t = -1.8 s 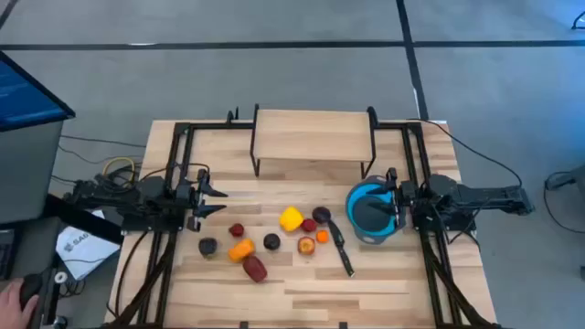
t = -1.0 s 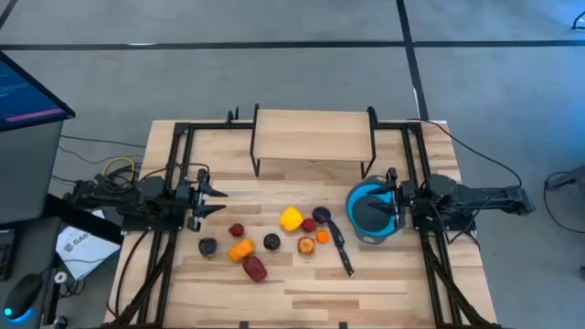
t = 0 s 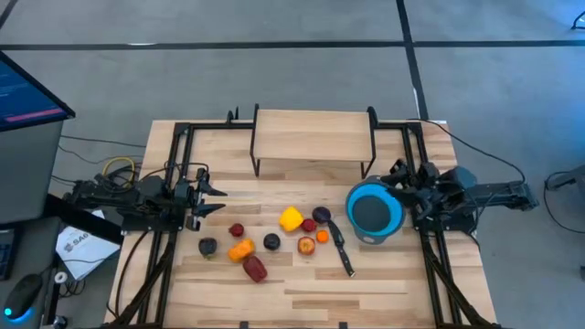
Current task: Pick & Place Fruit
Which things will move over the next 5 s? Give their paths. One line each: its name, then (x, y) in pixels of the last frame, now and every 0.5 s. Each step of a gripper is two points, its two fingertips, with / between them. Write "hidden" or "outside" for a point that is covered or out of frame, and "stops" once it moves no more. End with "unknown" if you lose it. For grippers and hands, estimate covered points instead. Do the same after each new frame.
blue and grey colander: (375, 210) (375, 210) (375, 214) (375, 218) (373, 215) (362, 182) (352, 149) (344, 123) stops
red-yellow apple: (306, 245) (306, 245) (306, 245) (306, 245) (304, 246) (296, 249) (287, 253) (281, 256) stops
small orange: (322, 236) (322, 236) (322, 236) (322, 236) (321, 236) (316, 240) (310, 243) (306, 246) stops
black knife: (340, 247) (340, 247) (340, 247) (340, 247) (339, 247) (334, 249) (329, 251) stops
robot's right gripper: (385, 189)/(380, 180) (358, 207)/(357, 197) (354, 208)/(345, 195) (351, 205)/(344, 196) (351, 206)/(350, 204) (324, 171)/(324, 171) (357, 115)/(358, 115) (369, 116)/(371, 116) (379, 114)/(384, 113) (357, 178)/(359, 171) (323, 228)/(325, 223)

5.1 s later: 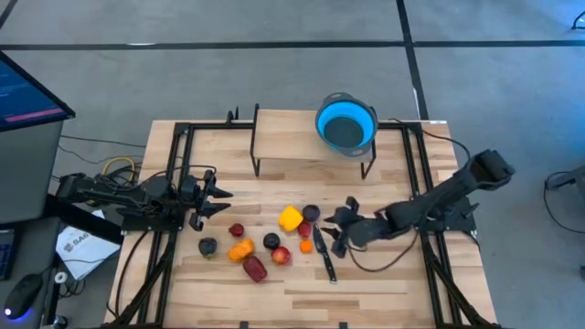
dark purple plum: (311, 213) (311, 213) (305, 222) (299, 233) (293, 245) (293, 246) (311, 240) (317, 175) (339, 117) (342, 121) (345, 124)
robot's left gripper: (234, 196)/(232, 205) (237, 199)/(235, 207) (237, 197)/(235, 205) (266, 212)/(263, 222) (295, 236)/(283, 257) (297, 239)/(287, 259) (279, 219)/(274, 241) stops
robot's right gripper: (320, 228)/(322, 220) (311, 223)/(316, 202) (307, 220)/(310, 207) (299, 243)/(299, 233) (291, 255)/(290, 244) (289, 255)/(289, 243) (310, 248)/(312, 232) (315, 177)/(323, 162) (335, 121)/(346, 110) stops

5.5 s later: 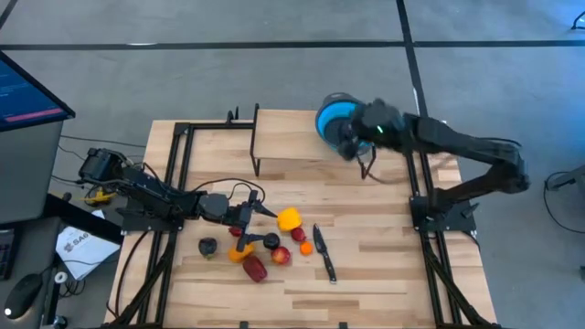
yellow bell pepper: (289, 218) (289, 218) (287, 219) (277, 218) (273, 217) (272, 217) (270, 218) (269, 220) (277, 215) (291, 204) (294, 204)
robot's left gripper: (278, 217)/(274, 237) (283, 210)/(281, 231) (295, 209)/(296, 232) (283, 205)/(287, 227) (269, 203)/(280, 220) (266, 203)/(277, 220) (278, 208)/(282, 226) (266, 201)/(276, 219) (259, 212)/(272, 224) (270, 210)/(280, 225) (280, 197)/(285, 216)
robot's right gripper: (334, 135)/(347, 117) (329, 235)/(338, 216) (322, 249)/(334, 234) (321, 252)/(333, 238) (319, 246)/(332, 232) stops

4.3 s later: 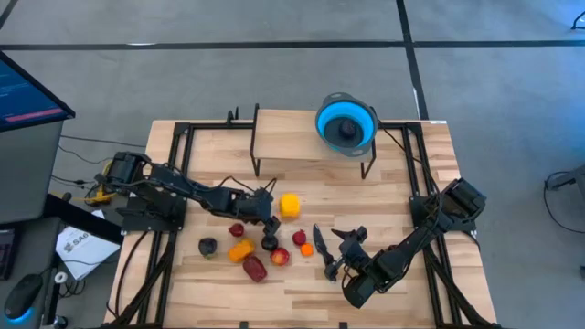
yellow bell pepper: (290, 205) (293, 204) (294, 204) (297, 208) (297, 215) (296, 221) (295, 228) (311, 251) (323, 243) (328, 188) (333, 133)
robot's left gripper: (268, 211)/(280, 223) (275, 201)/(281, 220) (284, 193)/(289, 213) (295, 200)/(297, 219) (300, 213)/(296, 232) (299, 220)/(293, 239) (299, 220)/(293, 239) (300, 212)/(294, 236) (295, 207)/(291, 231) (276, 181)/(275, 205) (272, 174)/(272, 197)
robot's right gripper: (318, 245)/(330, 231) (318, 245)/(330, 231) (316, 244)/(329, 230) (316, 245)/(329, 231) (313, 254)/(320, 232) (304, 246)/(311, 221) (294, 240)/(299, 216) (306, 245)/(311, 229) (315, 252)/(319, 236) (331, 125)/(345, 115) (329, 115)/(343, 109)

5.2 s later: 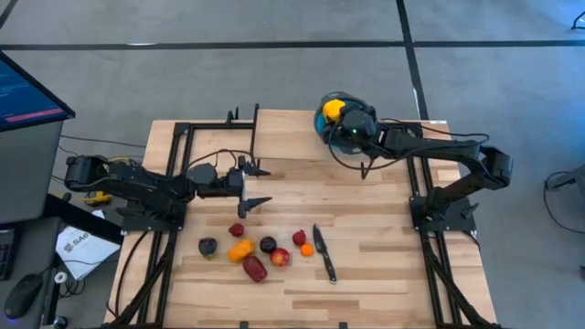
red pomegranate: (299, 238) (299, 238) (299, 238) (299, 238) (299, 233) (293, 226) (285, 220) (284, 219) (283, 224) (282, 230) (282, 225)
robot's left gripper: (272, 175)/(272, 198) (272, 175)/(272, 198) (271, 181)/(271, 202) (269, 192)/(270, 212) (270, 206)/(269, 224) (270, 211)/(270, 228) (280, 212)/(281, 224) (287, 215)/(287, 225) (286, 221)/(285, 229) (286, 226)/(282, 238) (287, 221)/(284, 232)
robot's right gripper: (327, 117)/(342, 110) (325, 114)/(345, 104) (314, 149)/(327, 128) (301, 242)/(304, 221) (296, 240)/(303, 225) (291, 233)/(296, 223) (282, 223)/(285, 213) (283, 223)/(287, 213) (283, 233)/(286, 219) (294, 254)/(299, 237) (286, 232)/(296, 221)

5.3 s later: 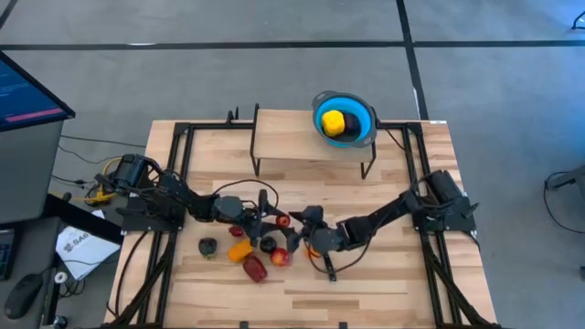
red pomegranate: (282, 220) (282, 218) (284, 218) (285, 218) (312, 204) (338, 155) (349, 132) (345, 135) stops
robot's left gripper: (287, 217)/(284, 227) (287, 213)/(285, 224) (287, 213)/(285, 223) (287, 210)/(285, 223) (286, 205)/(285, 227) (286, 206)/(285, 226) (286, 206)/(285, 226) (286, 207)/(285, 226) (284, 212)/(284, 231) (284, 232)/(281, 251) (290, 236)/(289, 255)
robot's right gripper: (277, 224)/(287, 214) (274, 216)/(287, 207) (274, 213)/(284, 207) (279, 218)/(285, 214) (305, 226)/(310, 219) (341, 130)/(350, 126) (349, 120)/(358, 118) (348, 119)/(360, 116) (329, 173)/(340, 161) (327, 257)/(334, 242) (312, 262)/(316, 246)

